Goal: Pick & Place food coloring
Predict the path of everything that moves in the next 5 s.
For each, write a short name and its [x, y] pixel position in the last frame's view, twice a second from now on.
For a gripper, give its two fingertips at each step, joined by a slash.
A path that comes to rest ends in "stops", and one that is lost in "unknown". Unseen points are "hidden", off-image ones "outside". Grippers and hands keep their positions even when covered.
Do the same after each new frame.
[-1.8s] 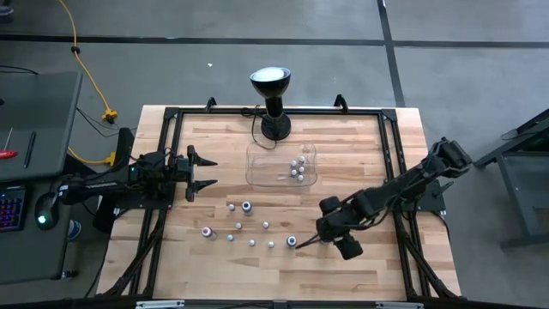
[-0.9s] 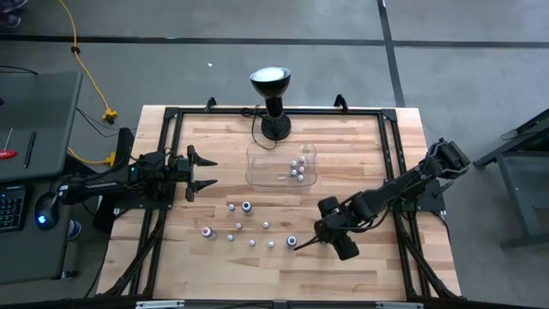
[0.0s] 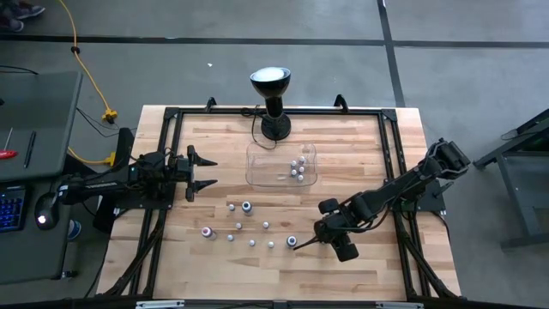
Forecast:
large blue food coloring bottle: [325, 237] [323, 235] [309, 212] [290, 185] [274, 170] hidden [283, 154] [283, 155] [286, 155] [289, 155] [291, 154]
robot's right gripper: [329, 243]/[326, 235] [327, 241]/[325, 234] [319, 226]/[318, 219] [294, 188]/[295, 181] [270, 165]/[273, 159] [273, 153]/[277, 149] [280, 151]/[284, 148] [279, 153]/[283, 149] [278, 156]/[283, 153] [285, 153]/[290, 149] [284, 154]/[290, 149]

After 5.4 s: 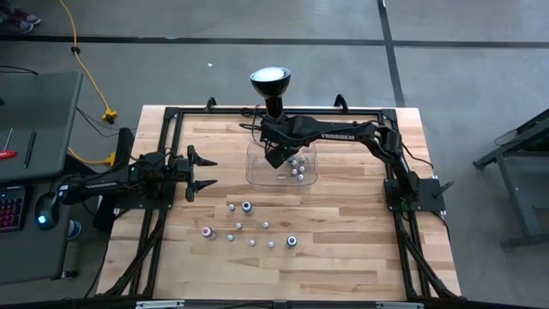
robot's right gripper: [285, 152]/[291, 147] [289, 148]/[295, 143] [299, 143]/[305, 137] [311, 169]/[317, 160] [298, 212]/[301, 203] [277, 238]/[276, 228] [270, 241]/[267, 232] [275, 251]/[272, 242] [272, 250]/[269, 241] stops

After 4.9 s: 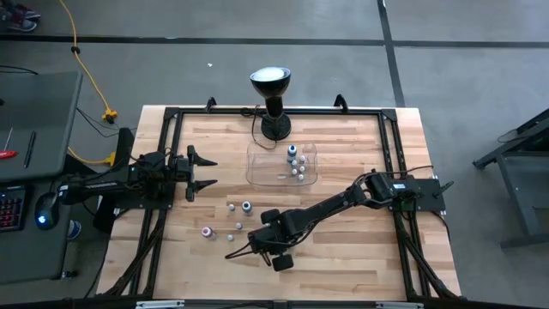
robot's right gripper: [271, 247]/[270, 244] [270, 243]/[270, 240] [264, 215]/[264, 212] [266, 173]/[267, 171] [280, 164]/[282, 162] [284, 162]/[285, 160] [290, 162]/[292, 160] [301, 169]/[302, 168] [292, 174]/[293, 172] [295, 176]/[296, 175] [294, 177]/[296, 176]

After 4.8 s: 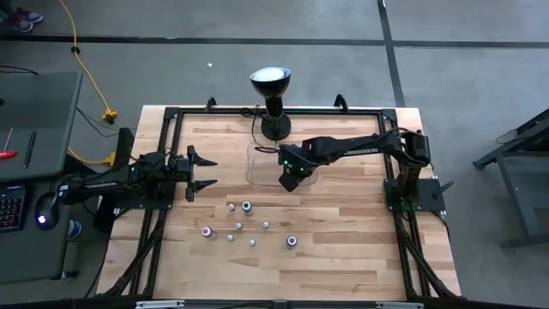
robot's right gripper: [296, 176]/[298, 174] [293, 176]/[295, 175] [292, 177]/[294, 175] [292, 177]/[294, 175] [291, 178]/[295, 174] [291, 177]/[295, 172] [289, 169]/[293, 163] [284, 172]/[287, 165] [274, 198]/[275, 189] [270, 227]/[268, 219] [269, 229]/[266, 221]

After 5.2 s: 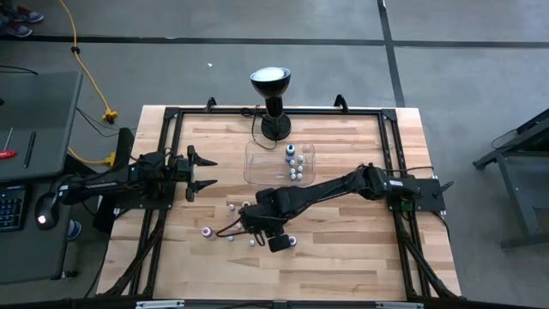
robot's right gripper: [269, 230]/[267, 222] [268, 230]/[266, 222] [266, 228]/[264, 220] [267, 230]/[266, 223] [265, 229]/[264, 222] [266, 228]/[265, 222] [267, 227]/[266, 223] [267, 226]/[266, 224] [265, 222]/[264, 220] [264, 215]/[264, 212] [269, 179]/[270, 176]

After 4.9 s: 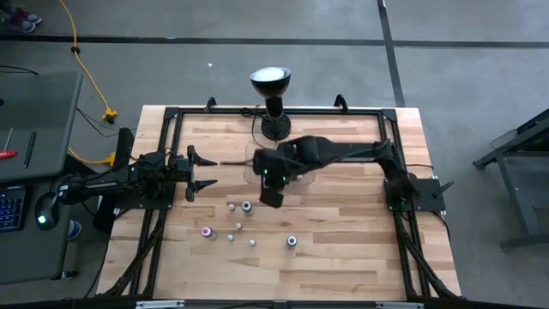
robot's right gripper: [268, 183]/[269, 180] [281, 167]/[283, 165] [285, 174]/[286, 172] [287, 176]/[289, 174] [287, 176]/[288, 174] [287, 178]/[288, 175] [287, 181]/[289, 179] [291, 182]/[293, 179] [291, 184]/[293, 181] [290, 186]/[293, 181] [289, 178]/[291, 173]

